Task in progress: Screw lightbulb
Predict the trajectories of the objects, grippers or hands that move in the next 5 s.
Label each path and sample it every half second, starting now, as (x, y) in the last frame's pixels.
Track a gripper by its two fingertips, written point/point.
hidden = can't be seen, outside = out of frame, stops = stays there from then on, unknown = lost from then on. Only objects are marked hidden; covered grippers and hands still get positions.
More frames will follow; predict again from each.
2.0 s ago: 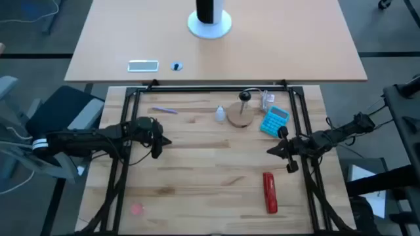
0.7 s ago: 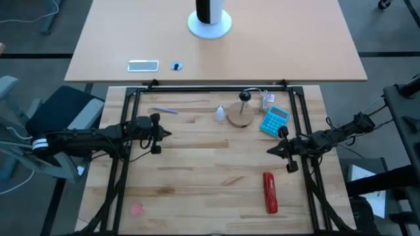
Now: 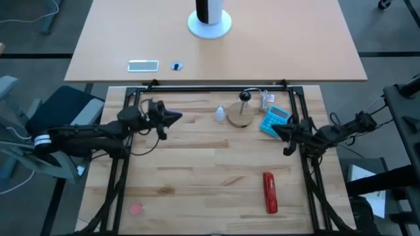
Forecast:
robot's left gripper: (183, 115)/(183, 115) (200, 117)/(200, 117) (205, 103)/(205, 103) (217, 101)/(218, 101) (219, 102)/(221, 104) (215, 105)/(219, 108) (208, 110)/(211, 114) (218, 109)/(216, 114) (218, 115)/(215, 120) (228, 97)/(229, 103) (226, 108)/(227, 113)
robot's right gripper: (271, 125)/(271, 125) (276, 119)/(276, 119) (281, 108)/(281, 108) (279, 108)/(279, 108) (276, 111)/(276, 111) (274, 113)/(276, 111) (273, 116)/(276, 111) (270, 121)/(273, 116) (269, 122)/(272, 117) (269, 121)/(272, 116) (260, 131)/(264, 127)

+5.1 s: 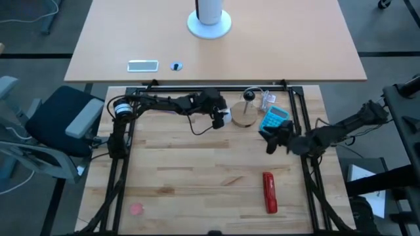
white light bulb: (226, 115) (226, 115) hidden hidden hidden (219, 114) (211, 116) (202, 119) (200, 117) (204, 111) (207, 108)
robot's left gripper: (227, 107)/(228, 112) (225, 109)/(227, 114) (232, 104)/(232, 104) (222, 116)/(222, 116) (221, 108)/(221, 108) (219, 109)/(219, 114) (214, 110)/(215, 116) (206, 116)/(207, 121) (203, 121)/(204, 125) (214, 106)/(214, 112) (211, 102)/(209, 110)
robot's right gripper: (259, 132)/(263, 128) (256, 134)/(260, 131) (256, 134)/(260, 131) (256, 134)/(259, 131) (257, 134)/(260, 131) (256, 134)/(260, 131) (256, 135)/(260, 132) (256, 136)/(259, 133) (256, 136)/(259, 133) (256, 136)/(259, 133) (252, 123)/(256, 117)

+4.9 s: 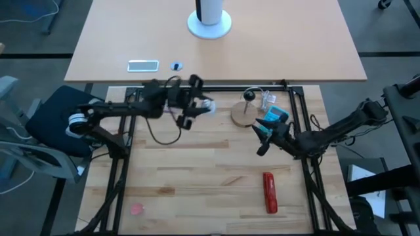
white light bulb: (208, 106) (209, 117) (221, 119) (224, 119) (224, 120) (224, 120) (219, 119) (245, 109) (277, 146) (289, 188) (285, 198)
robot's left gripper: (214, 100)/(212, 108) (213, 114)/(212, 122) (225, 113)/(224, 121) (229, 114)/(228, 121) (230, 117)/(228, 125) (230, 118)/(228, 126) (230, 117)/(228, 127) (230, 117)/(230, 117) (226, 120)/(225, 120) (222, 127)/(222, 127) (223, 131)/(222, 131)
robot's right gripper: (252, 125)/(255, 119) (237, 126)/(239, 116) (223, 126)/(230, 111) (222, 125)/(229, 110) (221, 124)/(226, 112) (222, 121)/(225, 113) (224, 118)/(225, 116) (231, 119)/(232, 118) (262, 127)/(263, 126) (277, 148)/(278, 148) (305, 213)/(305, 213)

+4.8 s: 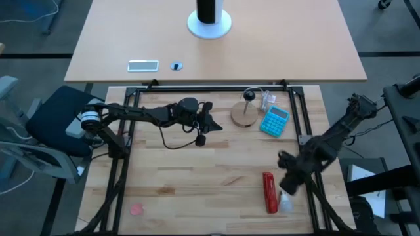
white light bulb: (285, 203) (285, 192) (282, 181) (268, 163) (264, 158) (261, 163) (259, 165) (257, 164) (256, 156) (259, 137) (247, 102)
robot's left gripper: (222, 129)/(222, 129) (223, 135)/(223, 135) (227, 137)/(227, 137) (228, 138)/(228, 138) (241, 146)/(240, 147) (252, 151)/(251, 157) (252, 158)/(249, 165) (252, 156)/(250, 164) (251, 157)/(249, 162) (256, 138)/(255, 143) (245, 96)/(246, 101)
robot's right gripper: (288, 186)/(288, 186) (314, 228)/(314, 228) (295, 194)/(295, 194) (279, 163)/(279, 163) (277, 146)/(277, 146) (276, 159)/(276, 159) (268, 161)/(268, 161) (264, 161)/(264, 161) (264, 162)/(264, 162) (267, 150)/(267, 150) (265, 136)/(265, 136)

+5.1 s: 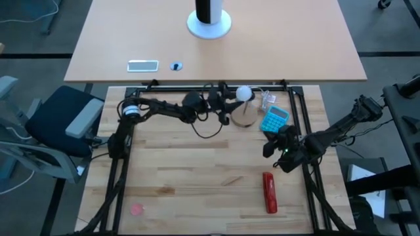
white light bulb: (243, 94) (237, 115) (241, 114) (243, 115) (247, 112) (254, 89) (253, 81) (251, 82) (250, 84) (250, 86) (252, 87)
robot's left gripper: (244, 94)/(245, 100) (242, 115)/(239, 121) (247, 115)/(244, 121) (248, 117)/(245, 123) (248, 117)/(245, 124) (250, 114)/(246, 124) (227, 92)/(227, 93) (226, 88)/(226, 88) (233, 80)/(233, 80) (237, 81)/(237, 81) (237, 81)/(237, 81)
robot's right gripper: (264, 131)/(264, 131) (256, 124)/(257, 123) (246, 126)/(250, 116) (237, 122)/(242, 109) (237, 118)/(240, 109) (249, 90)/(253, 85) (245, 84)/(248, 80) (247, 89)/(249, 85) (243, 88)/(245, 84) (242, 90)/(245, 85) (242, 91)/(245, 85)

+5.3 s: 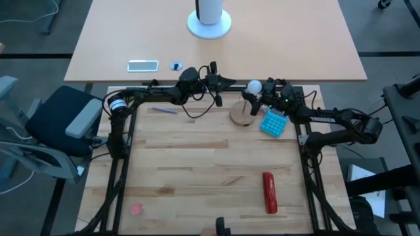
robot's left gripper: (237, 81)/(237, 81) (237, 80)/(237, 80) (237, 80)/(237, 80) (238, 85)/(238, 85) (242, 89)/(242, 89) (244, 90)/(244, 90) (245, 89)/(245, 89) (246, 88)/(246, 88) (246, 86)/(246, 86) stops
robot's right gripper: (242, 91)/(246, 84) (245, 92)/(250, 84) (248, 94)/(254, 85) (262, 99)/(268, 94) (262, 88)/(263, 87) (261, 85)/(261, 85) (259, 83)/(259, 83) stops

